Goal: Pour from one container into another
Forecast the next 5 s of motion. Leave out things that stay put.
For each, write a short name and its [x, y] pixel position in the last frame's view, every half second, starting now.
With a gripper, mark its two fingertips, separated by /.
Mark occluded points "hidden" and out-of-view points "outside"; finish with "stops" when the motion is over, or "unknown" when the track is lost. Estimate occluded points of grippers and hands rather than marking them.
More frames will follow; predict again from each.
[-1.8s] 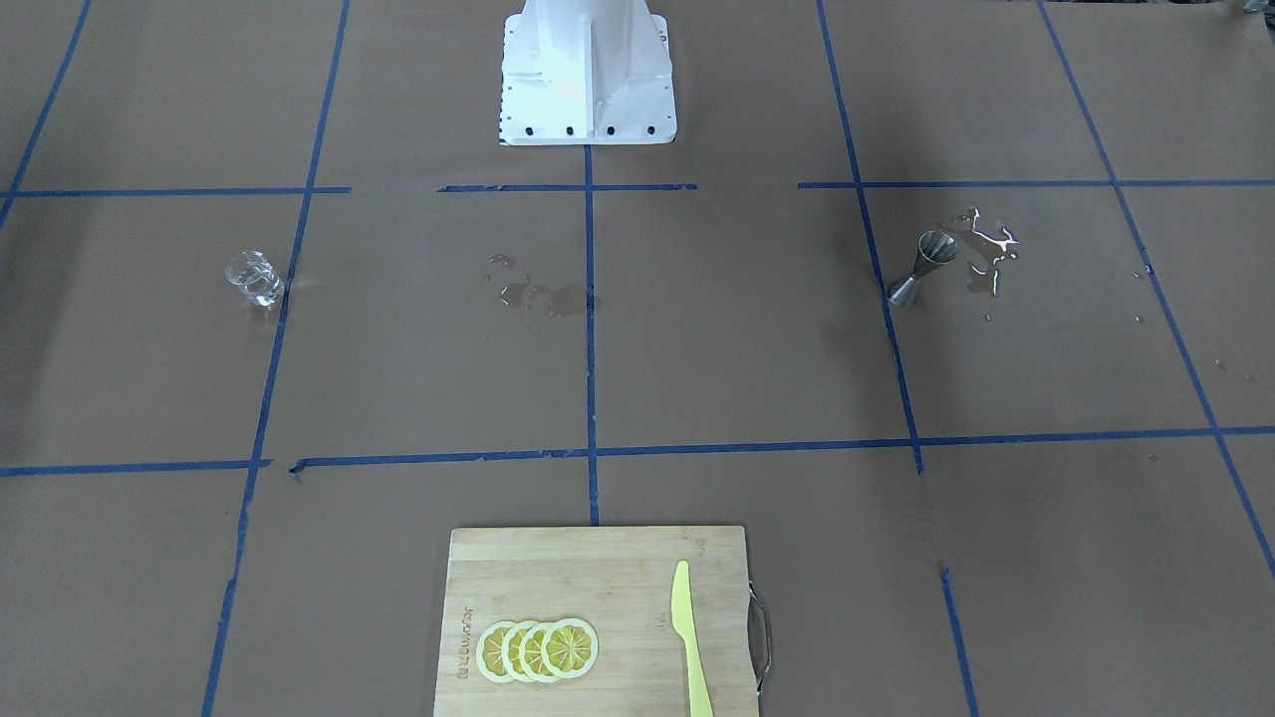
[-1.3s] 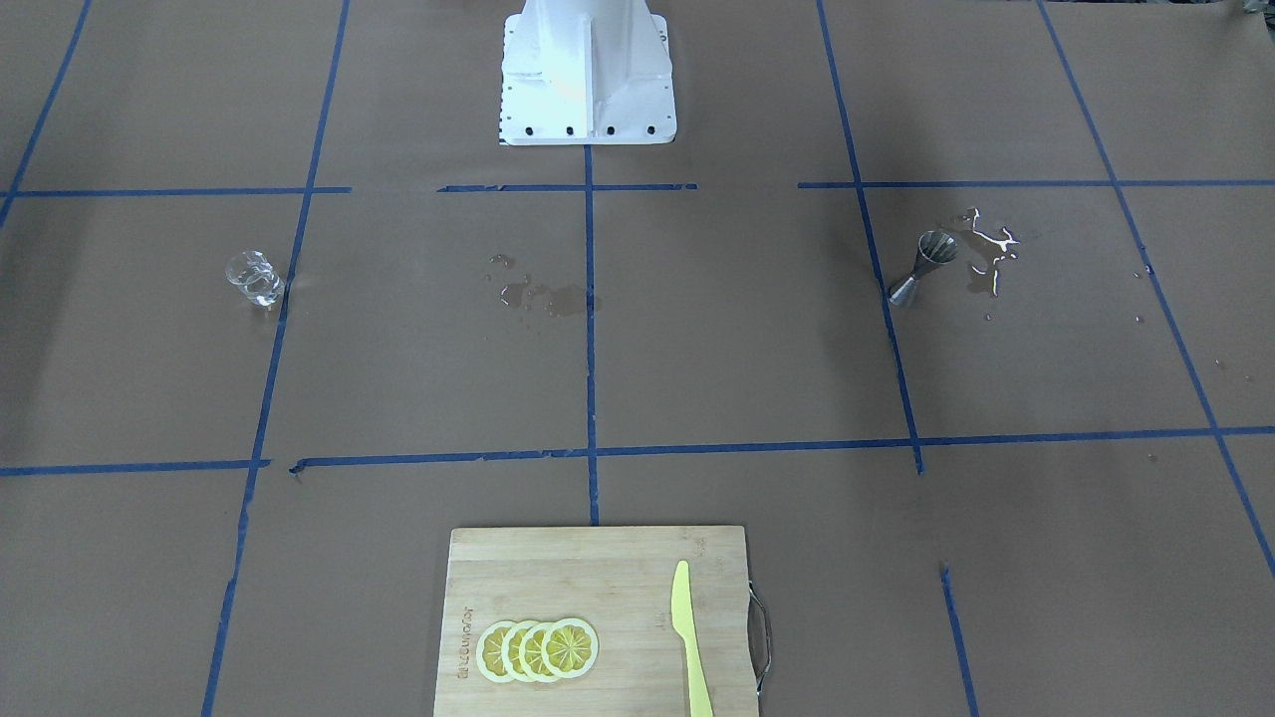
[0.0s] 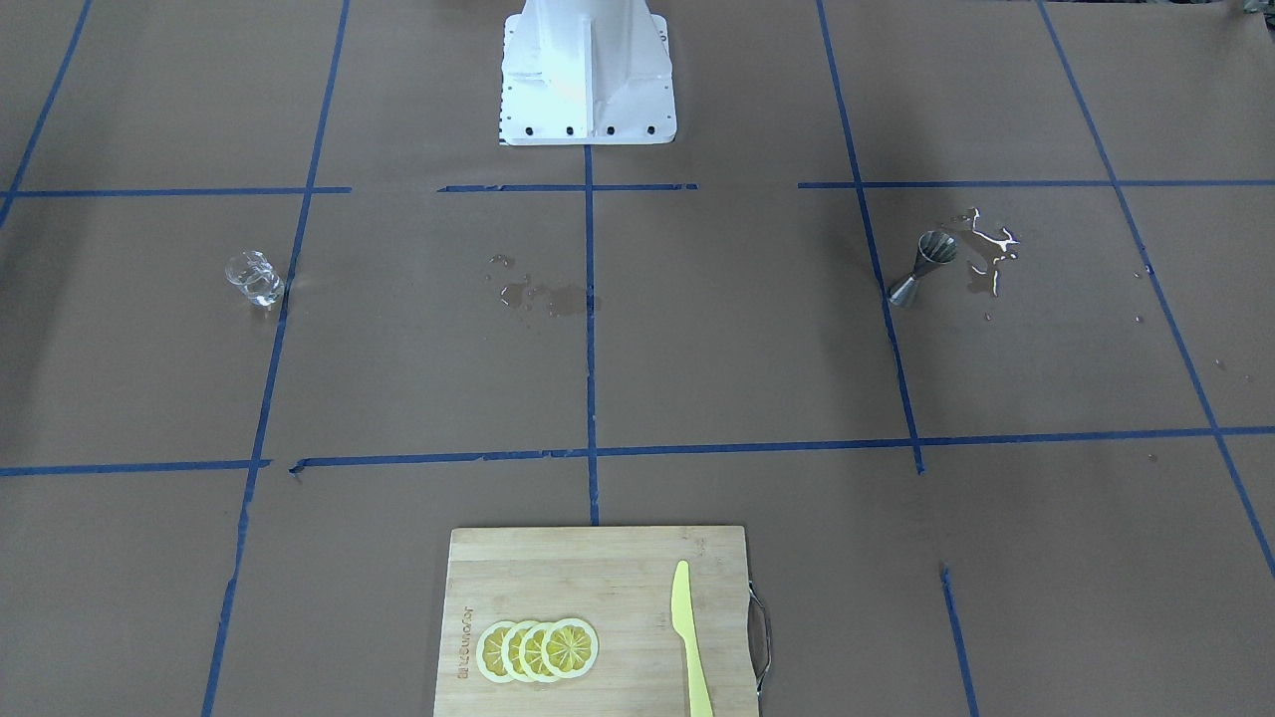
robot's left gripper: outside outside/[1270, 201] outside/[1216, 174] [1159, 268]/[1089, 230] [1022, 240]/[955, 206] [999, 217]/[933, 188] [1003, 220]/[937, 204] [973, 232]/[913, 219] [948, 255]/[893, 246] [958, 263]/[904, 255] [958, 272]/[904, 266]

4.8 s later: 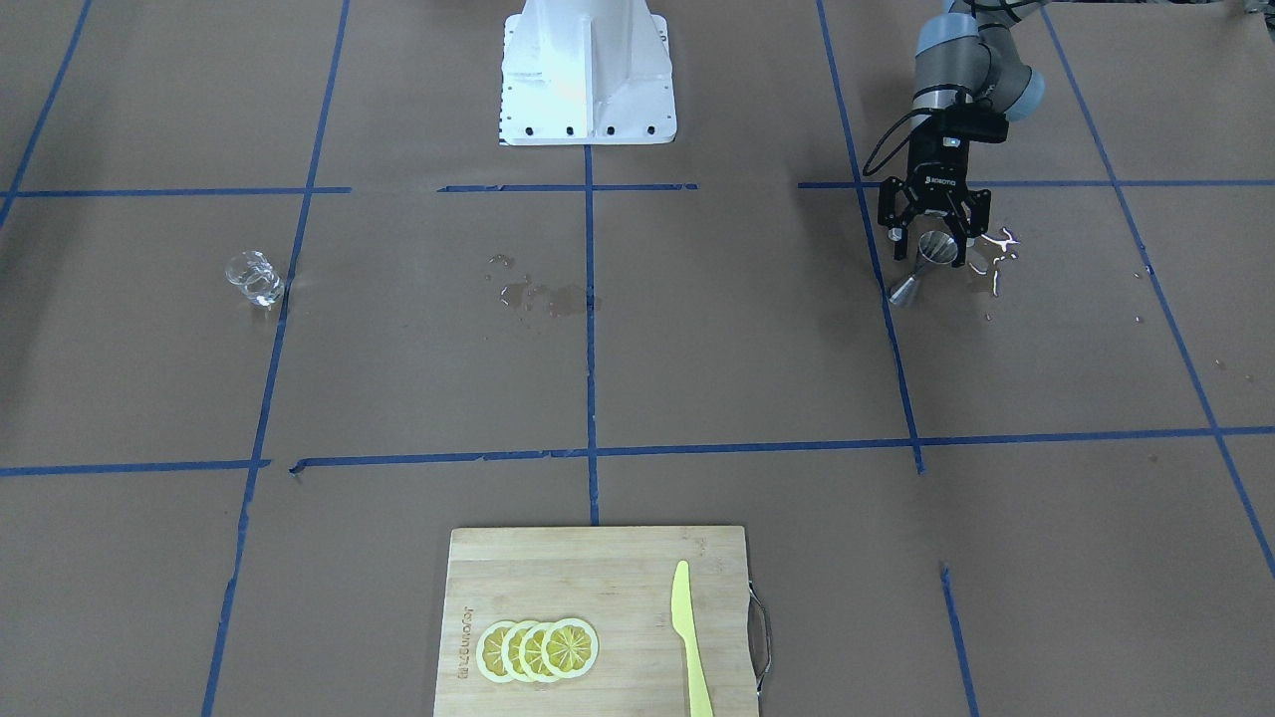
steel double-cone jigger: [922, 267] [922, 267] [922, 267] [924, 263] [927, 256] [929, 249] [917, 243] [898, 237] [876, 238] [858, 246] [854, 248]
robot's left gripper: [956, 268]/[902, 261] [948, 278]/[892, 273] [942, 295]/[885, 291] [952, 301]/[901, 295] [936, 301]/[922, 299] [923, 289]/[908, 286] [933, 277]/[917, 272] [883, 269]/[867, 262] [856, 283]/[840, 276] [840, 292]/[824, 284] [837, 294]/[821, 287]
robot's right gripper: outside outside outside outside outside outside outside outside [132, 276]/[41, 315] [251, 271]/[166, 298] [339, 249]/[256, 265]

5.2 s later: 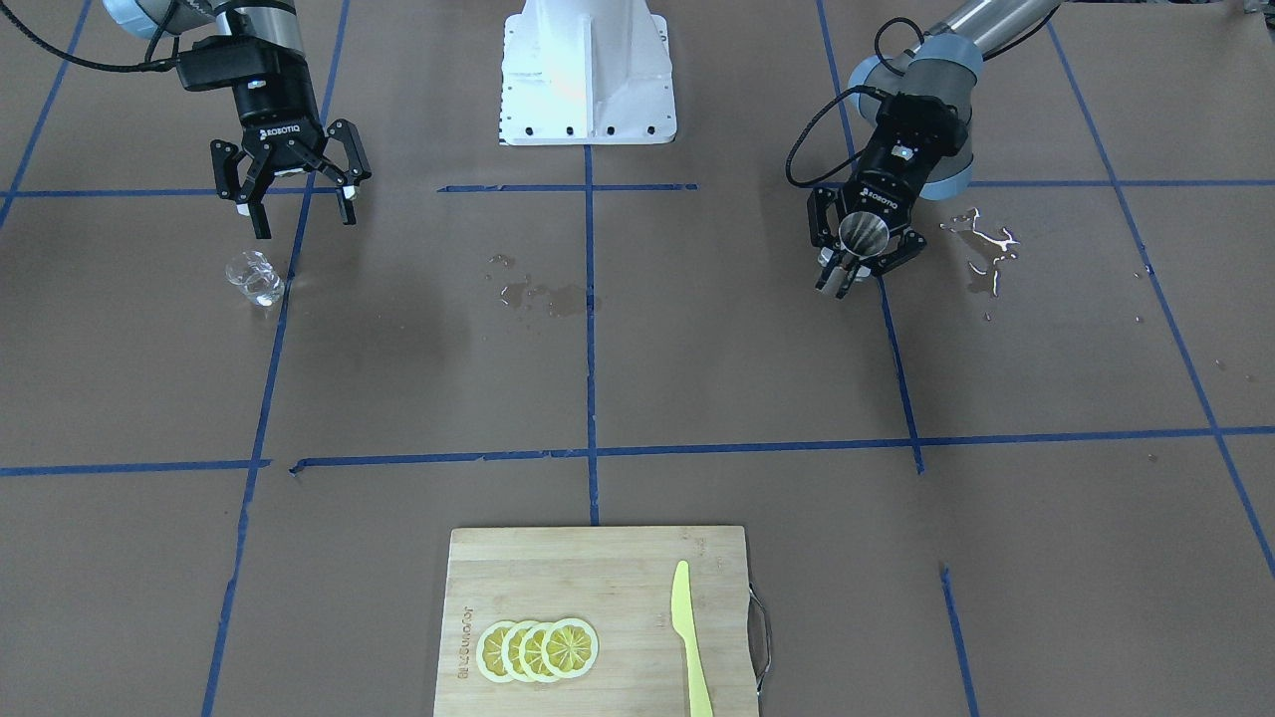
robot's right gripper: [348, 234]/[267, 247] [349, 222]/[270, 232] [347, 221]/[270, 229] [338, 231]/[261, 238] [311, 244]/[238, 252] [291, 252]/[218, 259] [283, 261]/[210, 267] [281, 266]/[209, 271] [286, 267]/[214, 272] stops

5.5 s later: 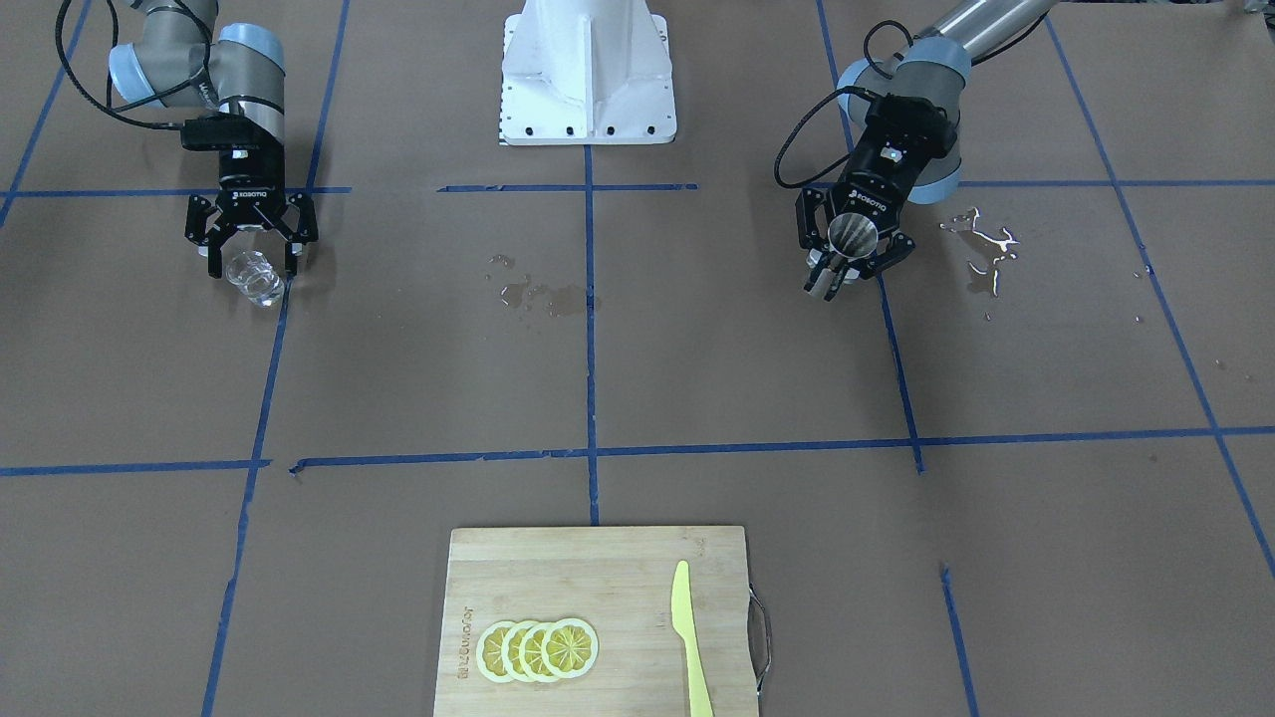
small clear glass cup: [255, 279] [256, 279] [257, 279] [258, 277] [265, 271] [319, 238] [373, 205] [422, 177] [459, 160] [480, 154] [490, 154]
steel double-cone jigger: [843, 249] [843, 249] [843, 249] [842, 248] [837, 247] [791, 252] [744, 256] [695, 256] [640, 244] [606, 239] [586, 239]
robot's left gripper: [826, 297]/[810, 289] [825, 297]/[809, 289] [824, 297]/[809, 289] [824, 296]/[808, 288] [822, 294]/[806, 286] [809, 293]/[793, 284] [745, 301]/[730, 292] [670, 305]/[657, 296] [610, 288]/[598, 278] [580, 271]/[570, 259] [558, 268]/[548, 257]
robot's right gripper: [291, 282]/[220, 284] [300, 285]/[229, 288] [288, 293]/[238, 295] [279, 299]/[239, 299] [285, 290]/[243, 291] [354, 251]/[309, 257] [416, 212]/[368, 221] [456, 192]/[407, 201] [503, 175]/[453, 183] [511, 177]/[458, 181] [525, 179]/[471, 182]

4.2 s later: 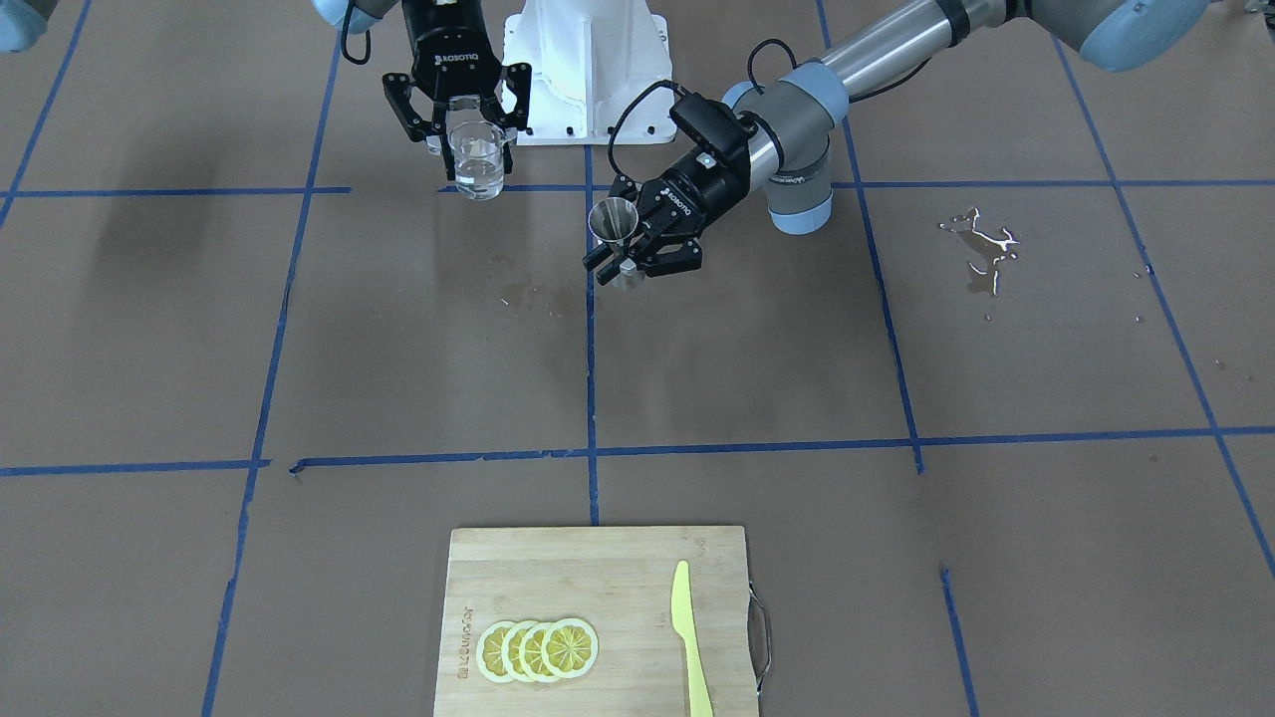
small clear glass cup: [474, 153] [484, 154] [494, 155] [502, 156] [504, 162] [504, 166] [504, 171] stops
steel double-cone jigger: [618, 239] [598, 239] [578, 239] [561, 238] [558, 235] [554, 232] stops
robot's left gripper: [596, 280]/[586, 269] [568, 267]/[558, 255] [549, 274]/[540, 262] [542, 280]/[532, 268] [537, 275]/[528, 263] [532, 273]/[523, 261] stops
robot's right gripper: [510, 175]/[459, 181] [516, 179]/[463, 182] [529, 181]/[475, 182] [536, 177]/[482, 177] [536, 185]/[483, 182] [534, 192]/[483, 188] [533, 197]/[483, 191] [530, 201]/[482, 193] [527, 205]/[481, 196] stops

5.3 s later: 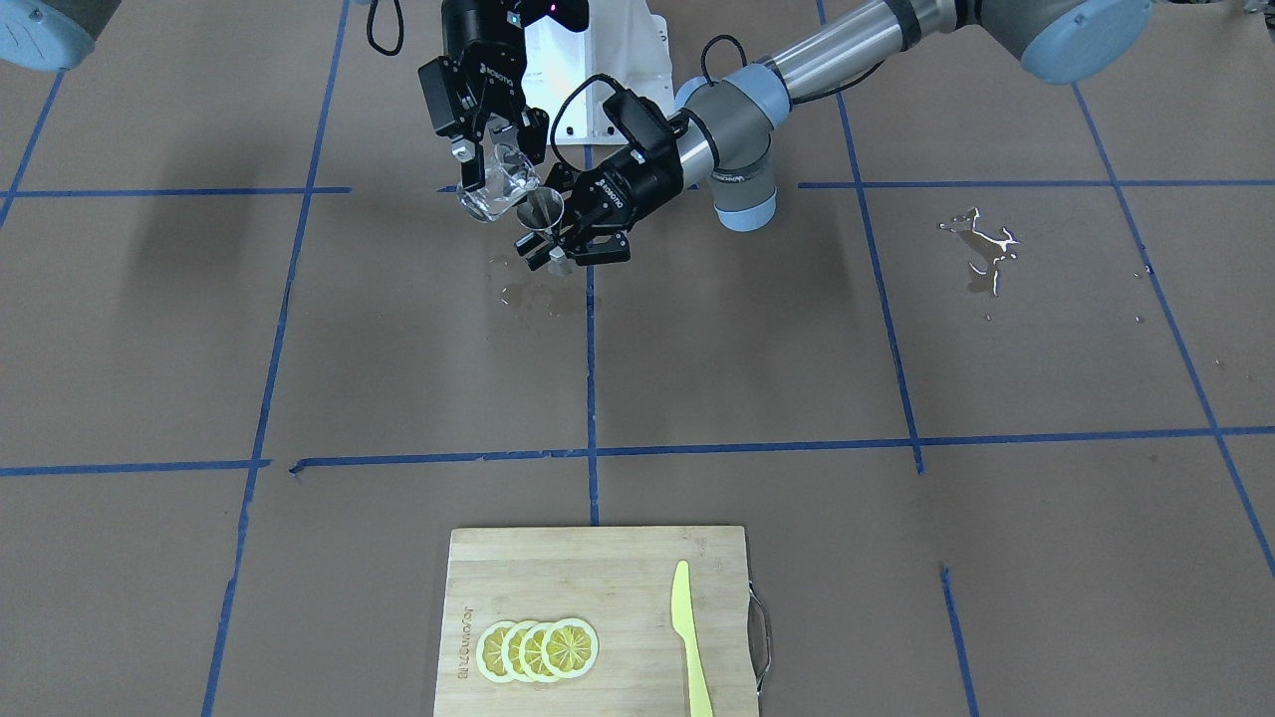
small clear glass cup: [500, 179] [498, 181] [497, 180] [496, 179] [494, 178] [497, 169] [478, 167] [447, 170] [401, 196] [348, 232] [305, 261]
steel double-cone jigger: [546, 227] [548, 227] [548, 227] [548, 226] [548, 225] [549, 224] [565, 227] [589, 233] [687, 234] [817, 232] [924, 231]
robot's left gripper: [526, 265]/[517, 253] [527, 265]/[519, 253] [528, 264]/[519, 252] [529, 264]/[520, 252] [529, 263]/[520, 251] [528, 261]/[519, 250] [533, 264]/[523, 253] [556, 275]/[545, 264] [630, 280]/[616, 270] [768, 298]/[753, 290] [963, 270]/[946, 264]
robot's right gripper: [521, 209]/[482, 196] [519, 210]/[483, 196] [516, 209]/[481, 193] [513, 207]/[479, 190] [513, 205]/[479, 187] [521, 201]/[482, 186] [528, 177]/[476, 171] [500, 183]/[444, 187] [399, 227]/[347, 234] [342, 263]/[291, 268] [332, 286]/[282, 290]

